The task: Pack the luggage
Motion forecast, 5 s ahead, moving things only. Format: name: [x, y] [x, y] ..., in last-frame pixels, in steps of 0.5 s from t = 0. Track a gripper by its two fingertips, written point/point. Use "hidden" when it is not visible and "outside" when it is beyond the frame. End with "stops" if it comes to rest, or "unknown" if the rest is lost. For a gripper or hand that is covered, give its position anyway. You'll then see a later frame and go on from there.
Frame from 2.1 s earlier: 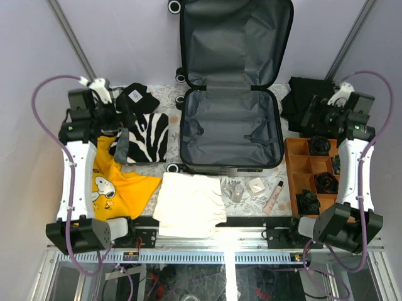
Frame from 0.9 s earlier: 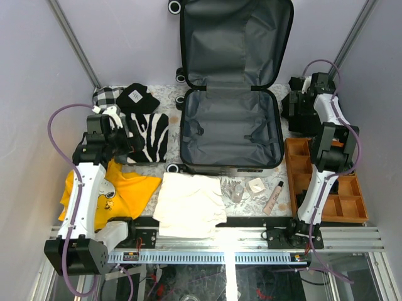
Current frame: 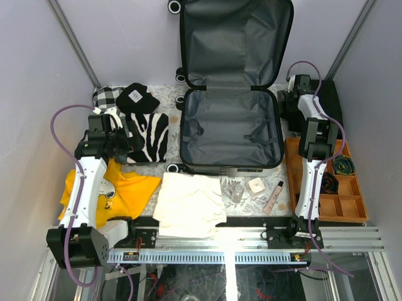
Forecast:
black folded garment: [312, 107] [314, 107] [322, 108] [330, 99] [319, 96] [310, 110] [279, 123] [260, 128] [250, 131] [246, 132] [245, 132]
robot's left gripper: [122, 149]/[144, 144] [122, 149]/[144, 144] [122, 150]/[143, 144] [121, 150]/[143, 144] [121, 150]/[142, 143] [121, 150]/[142, 143] [121, 150]/[141, 142] [120, 150]/[141, 142] [120, 150]/[141, 142] [120, 150]/[141, 143] [121, 138]/[142, 137]
robot's right gripper: [283, 112]/[300, 110] [296, 111]/[296, 111] [306, 107]/[306, 107] [331, 94]/[331, 94] [329, 82]/[329, 82] [310, 96]/[310, 96] [264, 108]/[264, 108] [236, 119]/[236, 119] [226, 130]/[226, 130] [219, 125]/[229, 119] [225, 126]/[235, 121]

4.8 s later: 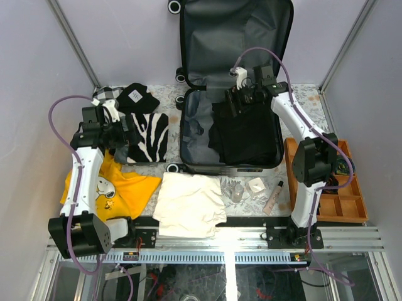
zebra-striped cloth: [142, 139] [142, 139] [142, 139] [145, 138] [148, 138] [148, 137] [148, 137] [140, 122] [151, 101] [201, 106] [216, 117]
robot's left gripper: [119, 142]/[141, 138] [129, 140]/[149, 141] [114, 137]/[133, 135] [126, 141]/[140, 141] [134, 139]/[148, 139] [125, 142]/[142, 140] [136, 142]/[142, 141] [136, 125]/[138, 125] [142, 88]/[144, 88] [208, 97]/[211, 98] [204, 115]/[206, 115]
robot's right gripper: [221, 116]/[231, 109] [237, 134]/[247, 133] [239, 123]/[249, 123] [239, 114]/[248, 114] [238, 114]/[247, 115] [238, 115]/[246, 115] [238, 116]/[246, 116] [238, 116]/[247, 116] [240, 113]/[249, 113] [243, 115]/[253, 114] [243, 116]/[253, 116]

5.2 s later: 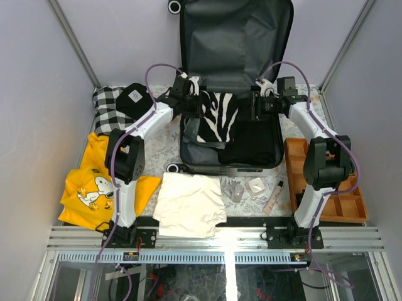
white folded garment: [190, 205] [190, 205] [190, 205] [190, 205] [190, 205] [190, 205] [190, 205] [190, 205] [190, 206] [190, 210] [190, 219]
robot's left gripper: [198, 114]/[200, 114] [187, 109]/[202, 111] [177, 97]/[192, 100] [134, 104]/[152, 104] [138, 133]/[152, 144] [167, 169]/[168, 187] [179, 165]/[179, 176] [180, 173]/[179, 177] [179, 174]/[179, 175] [178, 194]/[178, 194] [179, 234]/[179, 234]
robot's right gripper: [238, 119]/[245, 119] [228, 114]/[233, 113] [221, 114]/[225, 113] [217, 111]/[228, 108] [233, 105]/[246, 98] [241, 132]/[253, 124] [246, 131]/[258, 124] stops

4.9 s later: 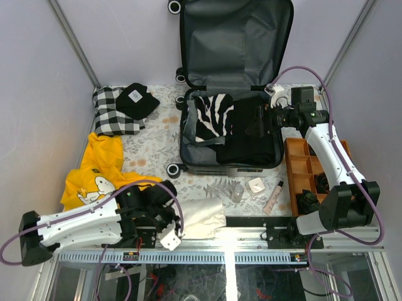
white folded garment: [190, 219] [190, 222] [189, 222] [189, 222] [194, 213] [207, 179] [211, 154] stops
robot's left gripper: [180, 229]/[180, 229] [180, 231]/[171, 239] [192, 190]/[188, 208] [188, 206]/[184, 223] [187, 213]/[187, 216] [200, 165]/[200, 168] [206, 142]/[205, 145] [204, 146]/[204, 148] [205, 124]/[206, 141] [140, 96]/[156, 111] [127, 99]/[143, 111]
robot's right gripper: [246, 131]/[258, 126] [246, 131]/[258, 126] [246, 131]/[258, 126] [247, 131]/[259, 126] [249, 130]/[262, 124] [252, 131]/[265, 125] [253, 132]/[266, 127] [253, 133]/[266, 128] [254, 135]/[263, 130] [253, 136]/[264, 131] [252, 138]/[263, 133]

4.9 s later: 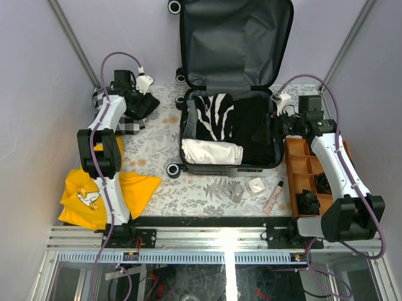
black hat with white label: [137, 101] [136, 100] [135, 97] [145, 77] [235, 88] [244, 106] [249, 99] [246, 109] [245, 111] stops
robot's left gripper: [126, 99]/[142, 111] [140, 100]/[153, 113] [141, 99]/[142, 100] [140, 68]/[140, 68] [221, 88]/[221, 89] [240, 108]/[240, 109] [246, 100]/[246, 101] [241, 117]/[248, 137] [211, 91]/[225, 113] [147, 97]/[166, 104] [122, 111]/[141, 116]
robot's right gripper: [252, 138]/[263, 133] [252, 139]/[262, 135] [252, 138]/[263, 134] [258, 134]/[271, 130] [275, 127]/[290, 126] [279, 123]/[293, 123] [281, 115]/[294, 115] [282, 111]/[295, 111] [254, 105]/[264, 103] [239, 115]/[248, 113] [242, 112]/[252, 109]

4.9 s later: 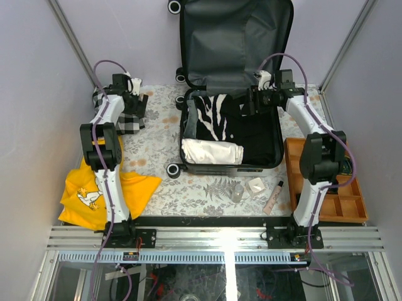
black-and-white checkered cloth: [117, 111] [119, 110] [150, 115] [152, 115] [153, 115] [153, 113] [155, 110] [150, 106] [173, 97] [195, 115] [217, 127]
robot's left gripper: [122, 111]/[141, 115] [131, 119]/[148, 122] [161, 123]/[176, 127] [140, 100]/[155, 110] [145, 120]/[150, 138] [154, 122]/[154, 138] [155, 123]/[155, 124] [150, 105]/[151, 105] [170, 90]/[170, 90] [208, 113]/[208, 113] [233, 126]/[234, 126]
robot's right gripper: [241, 113]/[251, 111] [257, 101]/[268, 99] [263, 105]/[275, 104] [262, 107]/[274, 106] [262, 109]/[273, 109] [262, 110]/[273, 110] [262, 110]/[273, 110] [262, 110]/[274, 110] [264, 109]/[276, 108] [266, 111]/[277, 111] [265, 117]/[276, 117]

